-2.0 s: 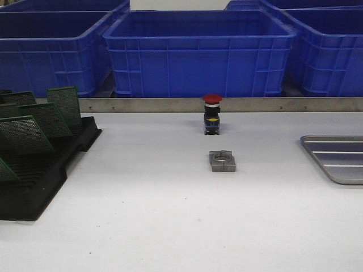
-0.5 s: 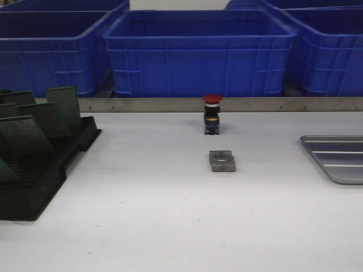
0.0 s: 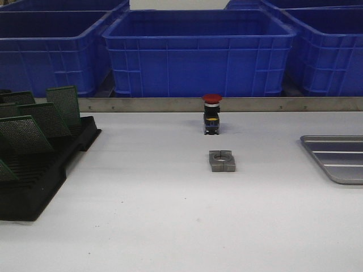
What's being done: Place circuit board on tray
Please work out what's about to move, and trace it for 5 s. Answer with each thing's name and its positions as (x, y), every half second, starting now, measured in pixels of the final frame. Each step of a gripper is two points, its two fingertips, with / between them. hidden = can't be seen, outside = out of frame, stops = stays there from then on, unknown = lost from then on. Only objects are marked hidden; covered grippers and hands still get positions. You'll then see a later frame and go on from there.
green perforated circuit board: (2, 169) (2, 169) (2, 169) (3, 144) (108, 127) (160, 113) (166, 107) (167, 106) (167, 106) (167, 106) (192, 100)
robot's left gripper: outside outside outside outside (102, 101)/(101, 102) (157, 89)/(157, 90) (158, 88)/(158, 89) stops
robot's right gripper: outside outside outside outside outside outside outside outside (259, 89)/(267, 74) (201, 108)/(209, 90) (189, 105)/(190, 105)

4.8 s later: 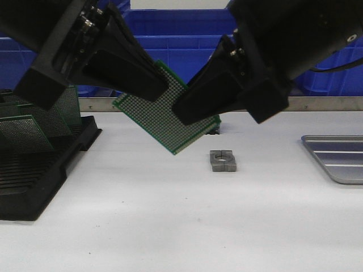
green perforated circuit board: (167, 107) (231, 88) (295, 70) (360, 129) (355, 152) stops
green perforated circuit board: (24, 135) (24, 135) (24, 135) (24, 135) (24, 135) (24, 135) (24, 135) (24, 135) (23, 132) (46, 109) (133, 80)
robot's left gripper: (159, 87)/(160, 87) (153, 68)/(158, 90) (116, 32)/(127, 56) (116, 32)/(127, 55) (110, 33)/(120, 56) (40, 53)/(33, 87) (13, 94)/(4, 125) (28, 111)/(22, 135) (26, 126)/(26, 127) (35, 98)/(35, 98) (131, 60)/(131, 60)
robot's right gripper: (190, 103)/(192, 98) (184, 93)/(184, 93) (311, 70)/(312, 70) outside outside outside outside outside outside (349, 46)/outside (246, 61)/(256, 47)

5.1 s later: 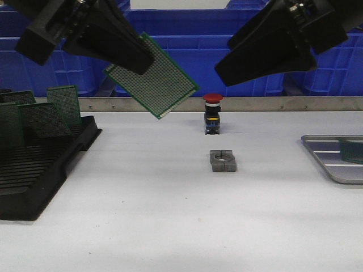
green perforated circuit board: (151, 75) (204, 64) (208, 65) (252, 63) (323, 79) (344, 128) (357, 158) stops
robot's left gripper: (146, 60)/(146, 60) (199, 46)/(200, 47) (205, 41)/(205, 42) (193, 8)/(205, 23) outside/(182, 3) outside outside outside outside stops
robot's right gripper: (234, 64)/(243, 48) (211, 69)/(218, 52) (216, 62)/(216, 62) (229, 57)/(230, 57) (352, 85)/(353, 85) outside outside outside outside outside outside

